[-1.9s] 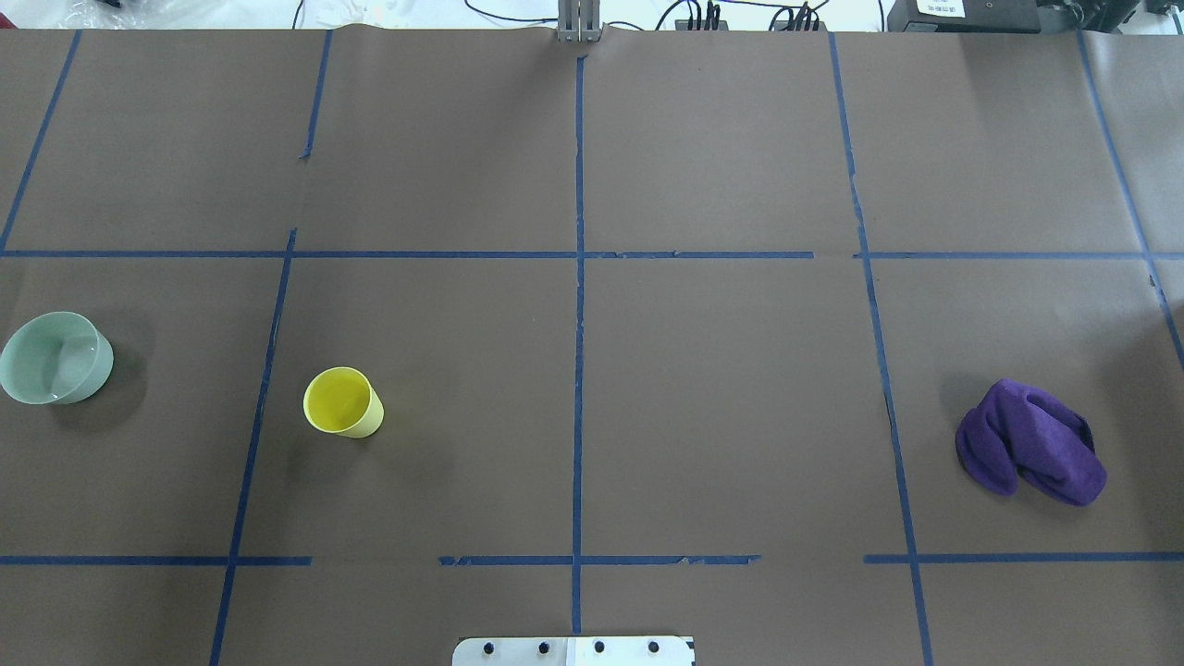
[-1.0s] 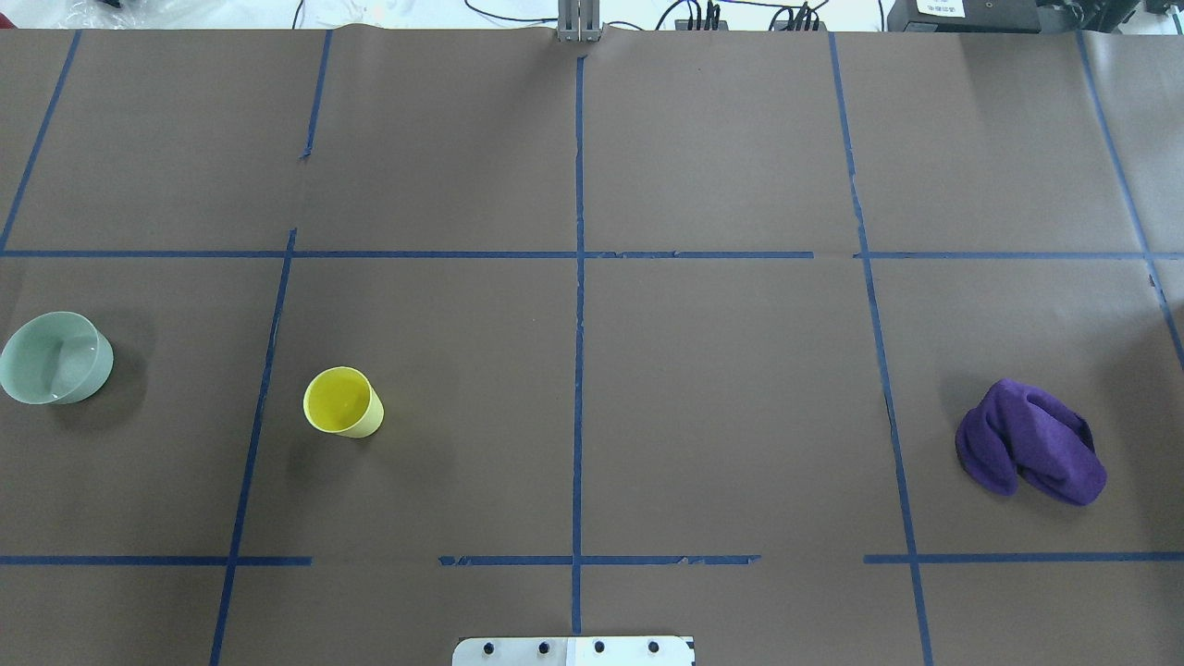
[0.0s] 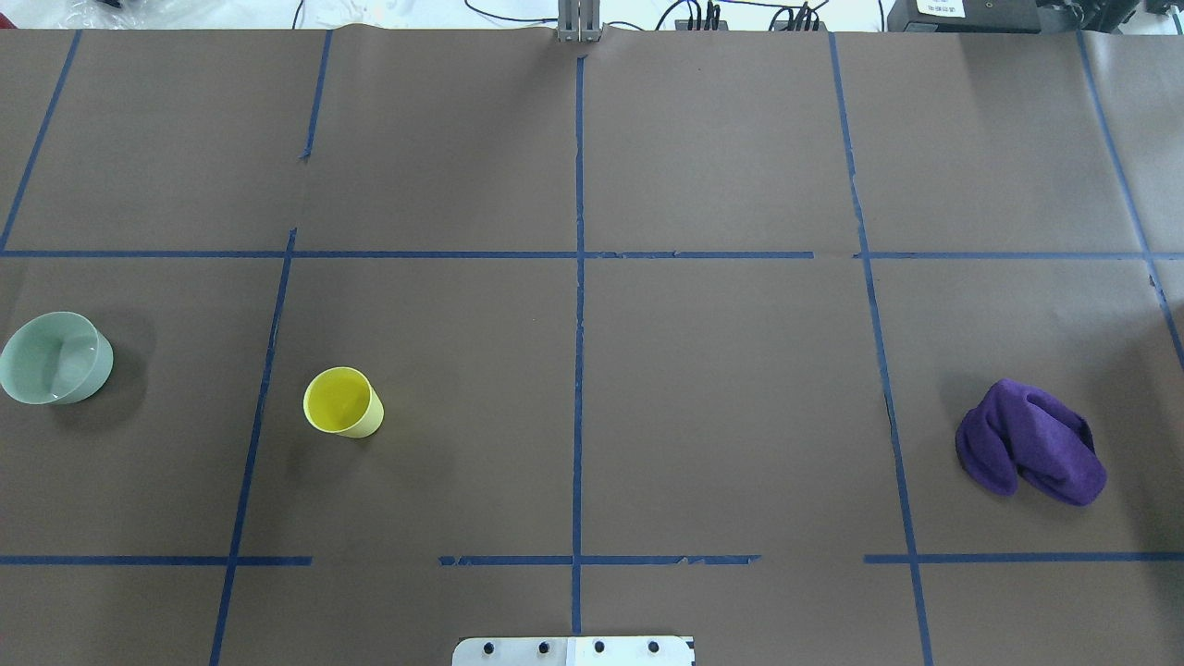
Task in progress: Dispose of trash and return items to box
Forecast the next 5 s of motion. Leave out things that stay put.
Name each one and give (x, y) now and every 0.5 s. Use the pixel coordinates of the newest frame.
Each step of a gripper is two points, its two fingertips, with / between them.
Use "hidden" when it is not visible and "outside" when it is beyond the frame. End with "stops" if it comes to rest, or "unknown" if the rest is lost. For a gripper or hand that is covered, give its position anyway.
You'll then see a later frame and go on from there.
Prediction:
yellow cup: (344, 401) (344, 401) (344, 401) (344, 401) (344, 401) (347, 401) (319, 372) (226, 298) hidden hidden hidden
left gripper: outside (98, 289)/(48, 276) (201, 326)/(172, 320) (290, 342)/(276, 337) (345, 374)/(333, 371) (342, 402)/(330, 402) (300, 371)/(290, 375) (202, 294)/(191, 303) outside outside outside

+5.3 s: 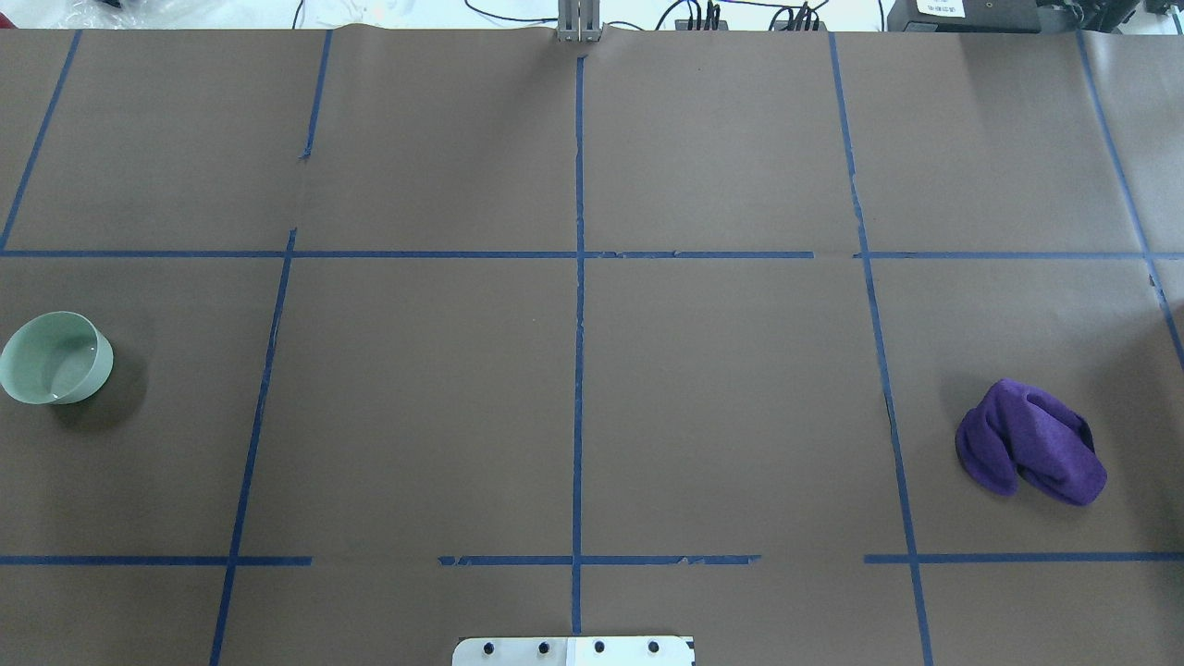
purple cloth: (1030, 442) (1030, 442) (1030, 442) (1030, 442) (1030, 442) (1030, 442) (1030, 442) (1030, 442) (1030, 442) (1070, 417) (1140, 373)
right gripper: outside outside outside outside outside (1148, 314)/(1158, 314) (1070, 359)/(1085, 363) (1010, 392)/(1024, 400) (988, 430)/(1011, 441) (1041, 411)/(1059, 420) (1140, 359)/(1155, 372)

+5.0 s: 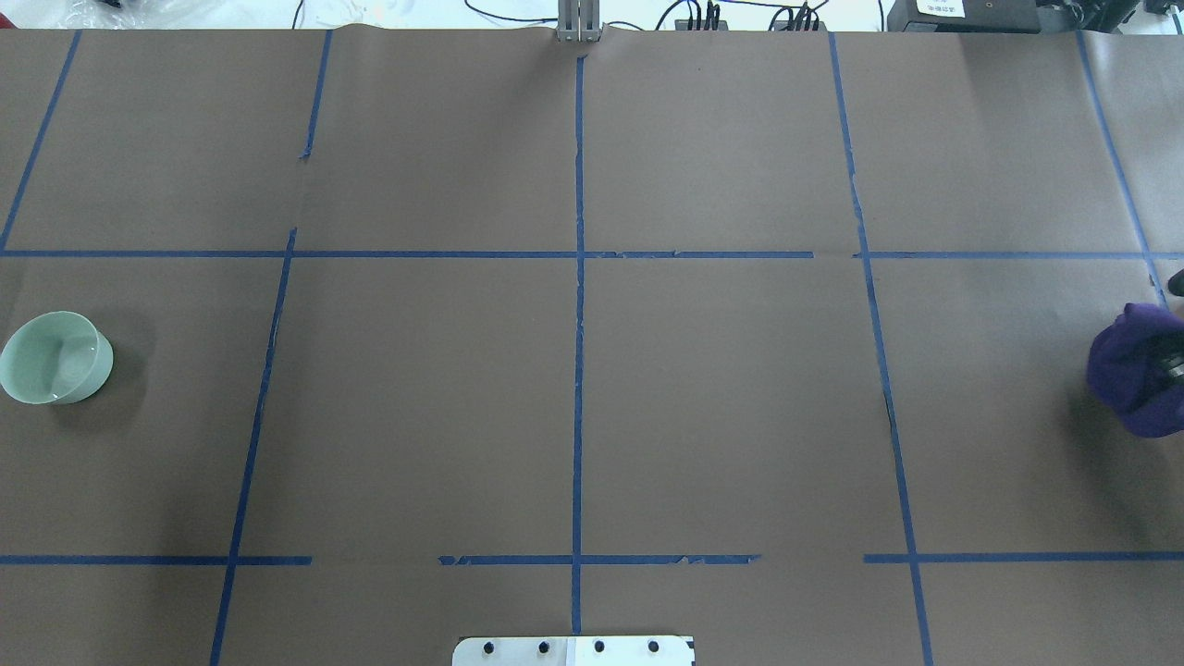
pale green bowl: (56, 357) (56, 357) (56, 357) (56, 357) (56, 357) (56, 357) (60, 361) (57, 384) (24, 386) hidden hidden
left gripper: outside outside outside outside outside (34, 345)/(13, 352) (38, 357)/(17, 364) (28, 370)/(10, 375) outside outside outside

